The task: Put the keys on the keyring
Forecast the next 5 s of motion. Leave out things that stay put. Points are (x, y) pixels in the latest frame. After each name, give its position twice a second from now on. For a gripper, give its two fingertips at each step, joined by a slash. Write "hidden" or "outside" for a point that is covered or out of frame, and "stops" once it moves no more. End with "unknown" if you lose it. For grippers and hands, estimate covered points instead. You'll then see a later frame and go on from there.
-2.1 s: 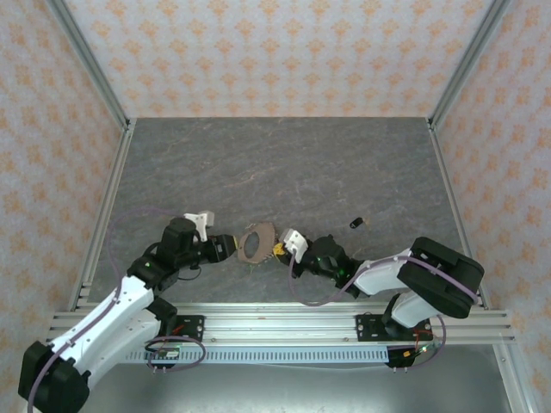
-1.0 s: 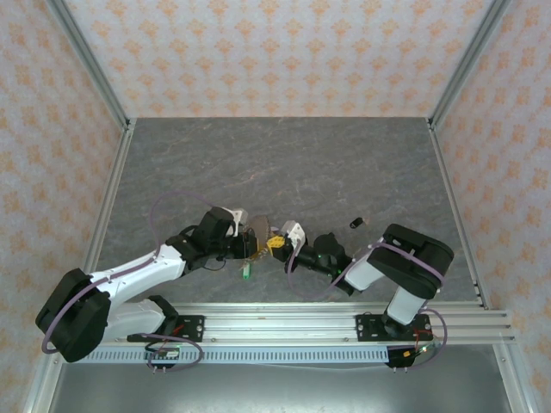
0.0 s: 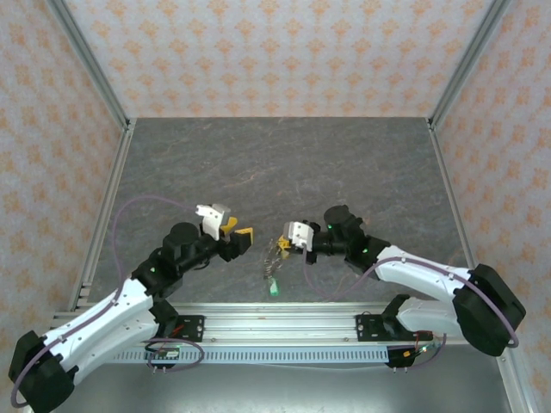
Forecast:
metal keyring plate with rings: (273, 257) (263, 262) (268, 250) (282, 230) (277, 238) (265, 250) (272, 258) (276, 258) (279, 257) stops
key with green tag: (273, 286) (261, 295) (268, 286) (282, 262) hidden (245, 273) (257, 279) (265, 284) (272, 288) (276, 290) (277, 292)
robot's left gripper: (237, 220)/(252, 230) (232, 218)/(247, 224) (203, 217)/(218, 218) (192, 222)/(208, 221) (190, 223)/(207, 222) (217, 221)/(232, 226) (242, 220)/(255, 230) (260, 219)/(268, 229) (275, 239)/(279, 251) (277, 248)/(281, 260) (280, 254)/(282, 262)
robot's right gripper: (280, 242)/(280, 242) (260, 260)/(260, 260) (256, 267)/(256, 267) (265, 241)/(265, 241) (267, 242)/(267, 242) (273, 239)/(273, 239) (279, 243)/(279, 243) (282, 249)/(282, 249) (284, 257)/(284, 257) stops

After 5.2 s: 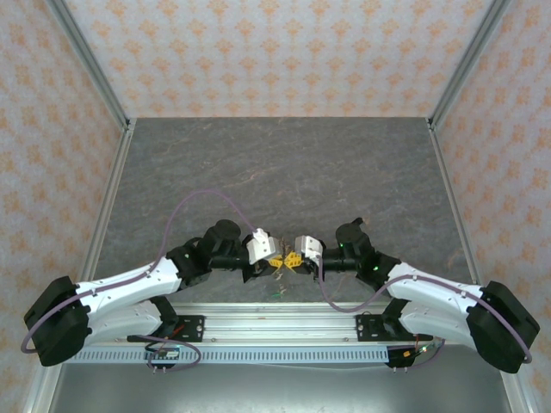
key with green tag: (278, 293) (282, 293) (281, 293) (280, 292) (277, 289) (276, 288) (278, 289) (281, 288) (283, 292) (283, 287) (281, 276)
robot's left gripper: (281, 258)/(282, 263) (284, 260)/(284, 263) (283, 260)/(283, 260) (279, 260)/(279, 260) (279, 260)/(279, 260) (279, 258)/(279, 261) (279, 258)/(280, 262) (279, 260)/(279, 261) (277, 253)/(277, 253) (268, 249)/(268, 249) (264, 247)/(264, 247)
robot's right gripper: (286, 262)/(286, 262) (286, 262)/(286, 262) (286, 262)/(286, 258) (288, 263)/(288, 259) (285, 259)/(285, 254) (284, 258)/(284, 258) (283, 259)/(283, 259) (283, 259)/(283, 259) (294, 238)/(300, 228) (361, 205)/(373, 210) (362, 216)/(371, 222)

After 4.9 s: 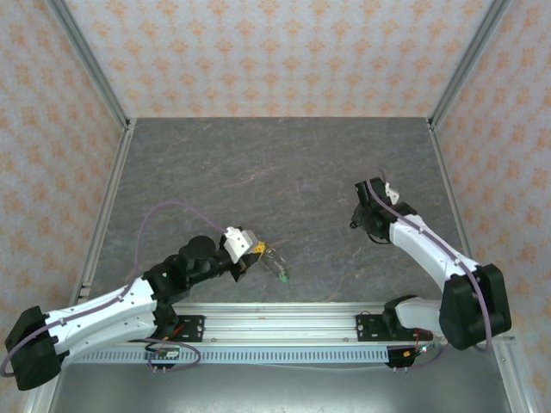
key with green tag: (283, 276) (269, 276) (272, 276) stops
robot's right gripper: (362, 215)/(372, 221) (363, 208)/(371, 213) (362, 214)/(369, 218) (363, 215)/(369, 218) (363, 215)/(365, 215) (357, 218)/(361, 220) stops

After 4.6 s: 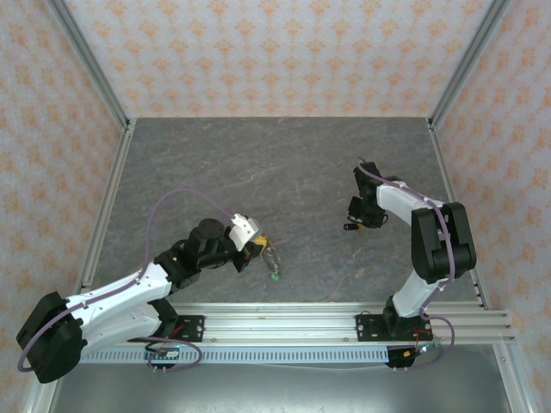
key with black tag: (354, 227) (354, 227) (354, 227) (350, 226) (328, 227) (312, 227) (311, 228) (306, 231) (306, 234) (309, 234) (304, 234)
robot's right gripper: (358, 221)/(362, 223) (359, 222)/(361, 223) (359, 223)/(361, 223) (355, 218)/(355, 218) (334, 220)/(334, 220) (309, 222)/(309, 222) (320, 215)/(320, 215) (312, 223)/(312, 223) (314, 218)/(314, 218) (314, 221)/(314, 221) (303, 219)/(303, 219)

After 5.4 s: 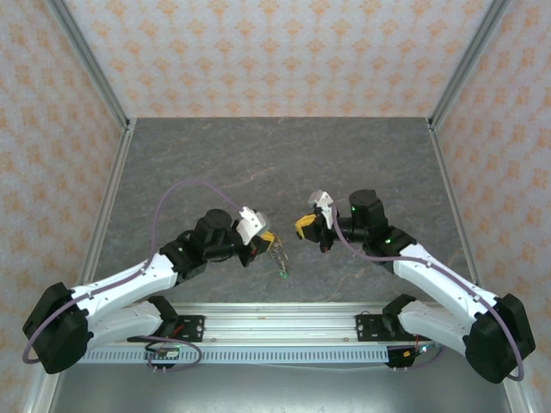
key with black tag: (299, 234) (290, 241) (284, 243) (282, 243) (283, 243) (283, 243) (284, 245) (285, 248) (286, 251) stops
robot's left gripper: (273, 238)/(273, 238) (277, 238)/(277, 238) (278, 238)/(278, 238) (278, 239)/(278, 239) (278, 239)/(278, 239) (278, 239)/(278, 239) (278, 239)/(278, 239) (281, 244)/(281, 244) stops
robot's right gripper: (297, 225)/(297, 225) (288, 233)/(288, 233) (282, 234)/(282, 234) (280, 234)/(280, 234) (283, 233)/(283, 233) (284, 231)/(284, 231) (286, 231)/(287, 228) (289, 238)/(292, 232) (287, 244)/(289, 238) stops

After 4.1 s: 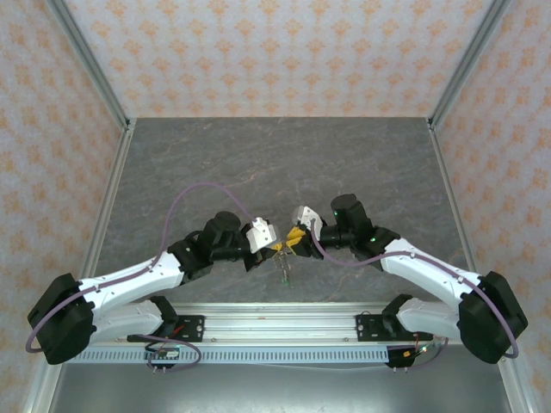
robot's left gripper: (281, 245)/(281, 245) (281, 246)/(281, 246) (281, 247)/(281, 247) (279, 246)/(279, 246) (279, 246)/(279, 246) (279, 246)/(279, 246) (277, 239)/(279, 245) (276, 234)/(279, 241) (279, 238)/(281, 245) (283, 243)/(283, 243) (282, 244)/(282, 244)

